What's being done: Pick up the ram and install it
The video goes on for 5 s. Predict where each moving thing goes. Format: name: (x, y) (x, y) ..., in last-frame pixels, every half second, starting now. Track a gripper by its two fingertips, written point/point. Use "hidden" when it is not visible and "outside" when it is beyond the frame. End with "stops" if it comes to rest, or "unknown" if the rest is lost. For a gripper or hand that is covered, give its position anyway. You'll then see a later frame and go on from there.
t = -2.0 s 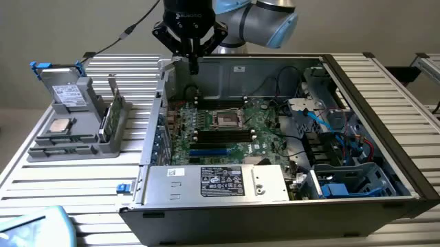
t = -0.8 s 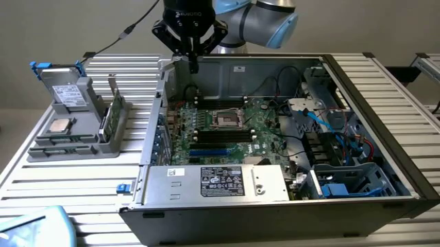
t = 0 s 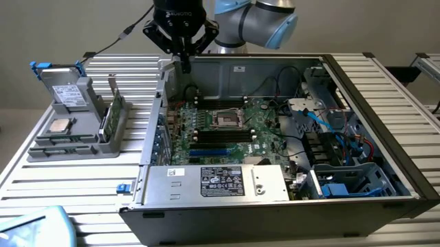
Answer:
gripper: (186, 70)/(186, 70) (175, 70)/(175, 70) (163, 71)/(163, 71) (152, 72)/(152, 72) (142, 75)/(142, 75) (133, 78)/(132, 78) (123, 81)/(123, 81) (113, 85)/(113, 85) (104, 88)/(104, 88) (96, 92)/(96, 92) (88, 96)/(88, 96)

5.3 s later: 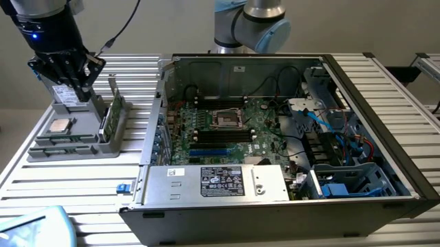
gripper: (84, 98)/(84, 98) (76, 102)/(76, 102) (69, 105)/(69, 105) (61, 109)/(61, 109) (52, 112)/(52, 112) stops

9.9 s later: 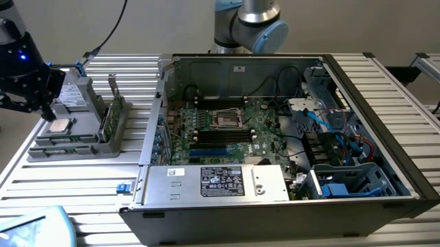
gripper: (49, 117)/(49, 117) (49, 118)/(48, 118) (49, 118)/(49, 118) (49, 118)/(49, 118) (49, 118)/(49, 118) (50, 118)/(50, 118) (51, 116)/(49, 119) (53, 115)/(48, 123) (54, 118)/(49, 125) (54, 121)/(49, 128) (54, 124)/(50, 131)

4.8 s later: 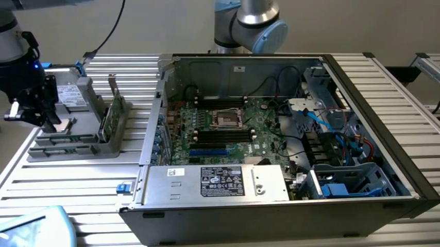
gripper: (54, 123)/(50, 130) (55, 126)/(51, 133) (56, 129)/(52, 136) (57, 132)/(53, 139) (58, 134)/(55, 142) (60, 136)/(57, 143) (62, 137)/(60, 145) (64, 139)/(61, 147) (66, 141)/(63, 148) stops

